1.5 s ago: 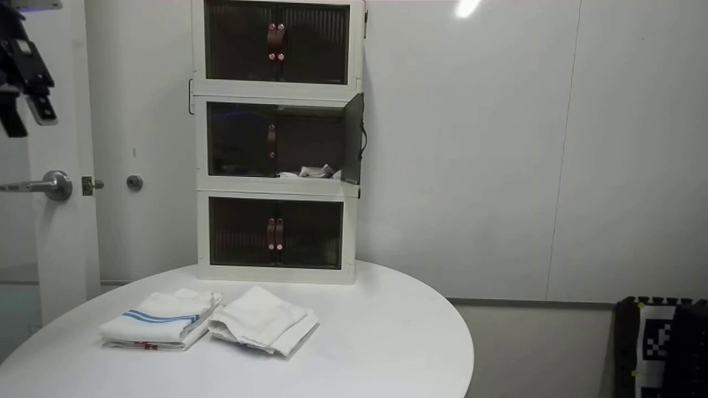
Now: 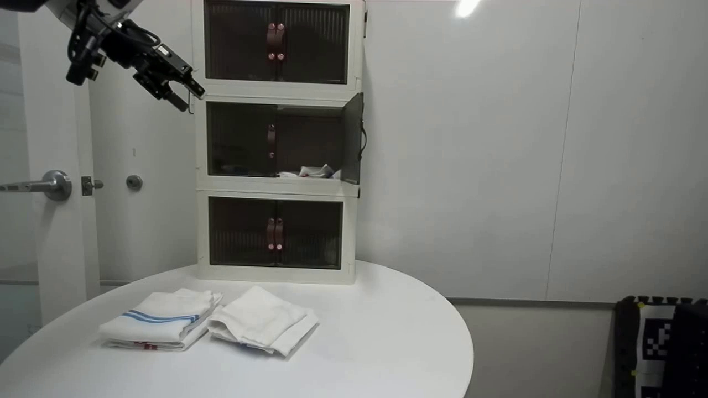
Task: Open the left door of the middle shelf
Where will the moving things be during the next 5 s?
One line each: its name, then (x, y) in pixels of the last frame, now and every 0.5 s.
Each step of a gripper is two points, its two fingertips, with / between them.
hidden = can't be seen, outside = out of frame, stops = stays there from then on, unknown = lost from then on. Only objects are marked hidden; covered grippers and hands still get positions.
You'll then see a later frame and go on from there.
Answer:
gripper: (204, 97)/(187, 108) (223, 86)/(209, 97) (246, 134)/(232, 140) (263, 141)/(250, 143) (272, 145)/(259, 145) (281, 142)/(268, 141) (279, 143)/(274, 143) (271, 144)/(270, 144) (259, 145)/(258, 145) (232, 162)/(223, 159) (222, 149)/(201, 147)

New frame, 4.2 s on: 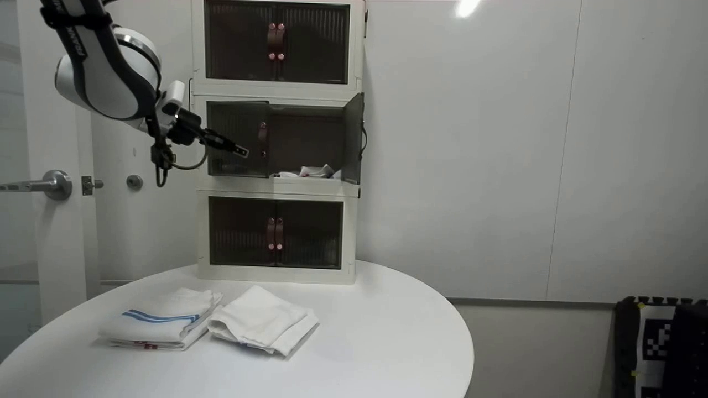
gripper: (246, 153)/(242, 152) (223, 160)/(209, 155) (225, 135)/(200, 138) (216, 110)/(186, 113) (227, 82)/(201, 84) (229, 85)/(204, 89) (225, 89)/(197, 91) (233, 74)/(198, 80) (253, 75)/(218, 84) (263, 93)/(232, 101) (262, 97)/(233, 103)

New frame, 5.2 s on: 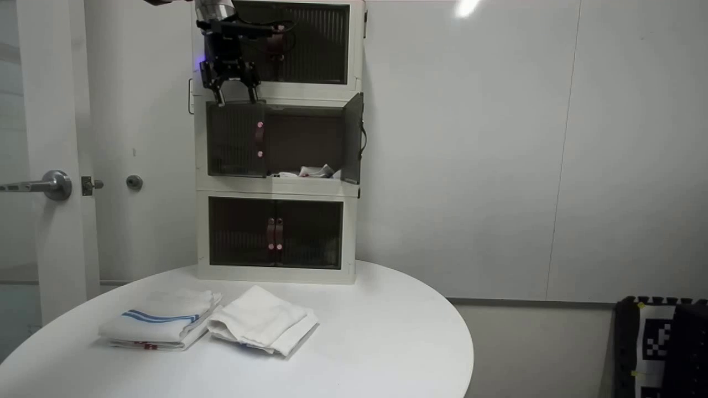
dark translucent ribbed cabinet door: (237, 138) (231, 137) (225, 137) (216, 136) (196, 134) (179, 133) stops
gripper: (255, 103)/(226, 107) (246, 116)/(218, 118) (235, 112)/(204, 114) (224, 107)/(188, 109) (208, 106)/(170, 108) (192, 104)/(154, 107) (199, 89)/(163, 91) (197, 41)/(156, 37) (256, 53)/(218, 53) (262, 113)/(224, 113) (245, 120)/(204, 122)

